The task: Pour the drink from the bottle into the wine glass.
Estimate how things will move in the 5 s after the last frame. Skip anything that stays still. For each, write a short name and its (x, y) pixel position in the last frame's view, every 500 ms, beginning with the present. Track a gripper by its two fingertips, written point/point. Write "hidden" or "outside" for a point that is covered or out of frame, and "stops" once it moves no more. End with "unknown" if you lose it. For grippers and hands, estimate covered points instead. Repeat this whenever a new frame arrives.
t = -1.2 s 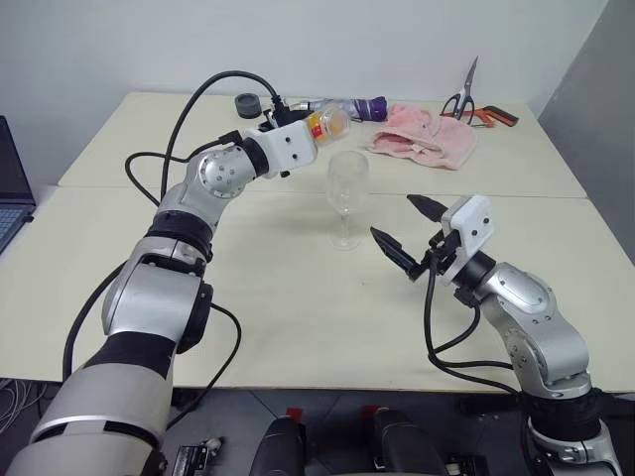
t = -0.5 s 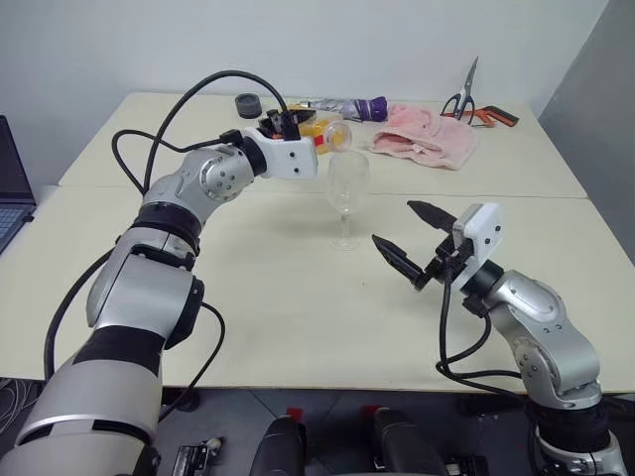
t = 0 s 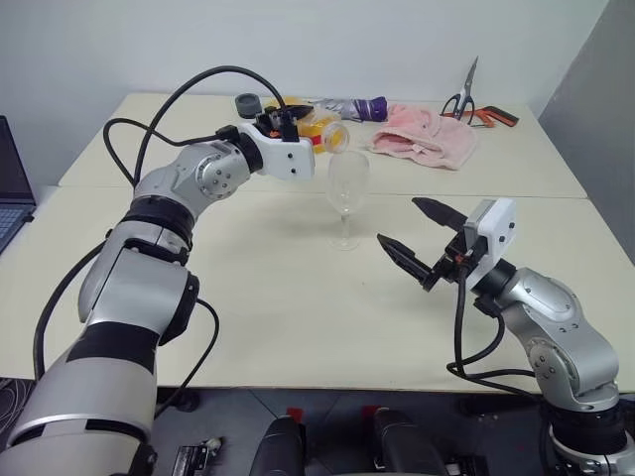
clear bottle of orange drink: (306, 122) (306, 119) (305, 115) (303, 112) (302, 110) (303, 109) (304, 108) (304, 109) (305, 111) (307, 108) (309, 105)
left gripper: (315, 108)/(303, 144) (316, 103)/(304, 139) (315, 98)/(302, 134) (313, 94)/(300, 130) (311, 90)/(299, 126) (312, 88)/(300, 125) (314, 87)/(302, 124) (313, 88)/(301, 125) (314, 91)/(303, 128) (315, 87)/(305, 124) (314, 78)/(310, 116)
right gripper: (377, 234)/(412, 198) (379, 238)/(413, 203) (378, 237)/(413, 203) (377, 234)/(413, 200) (372, 237)/(408, 202) (365, 244)/(400, 208) (363, 246)/(398, 210) stops

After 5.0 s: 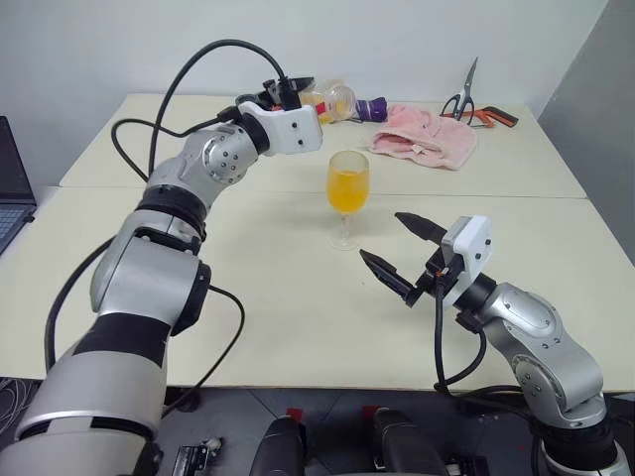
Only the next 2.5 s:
clear bottle of orange drink: (309, 105) (275, 100) (209, 181) (202, 188) (194, 194) (189, 198)
left gripper: (314, 78)/(310, 116) (265, 87)/(296, 109) (189, 181)/(225, 180) (181, 194)/(222, 193) (173, 206)/(218, 206) (167, 216)/(216, 217)
right gripper: (359, 249)/(395, 213) (357, 251)/(392, 213) (333, 271)/(357, 225) (333, 270)/(357, 225) (333, 268)/(357, 226) (340, 266)/(367, 227)

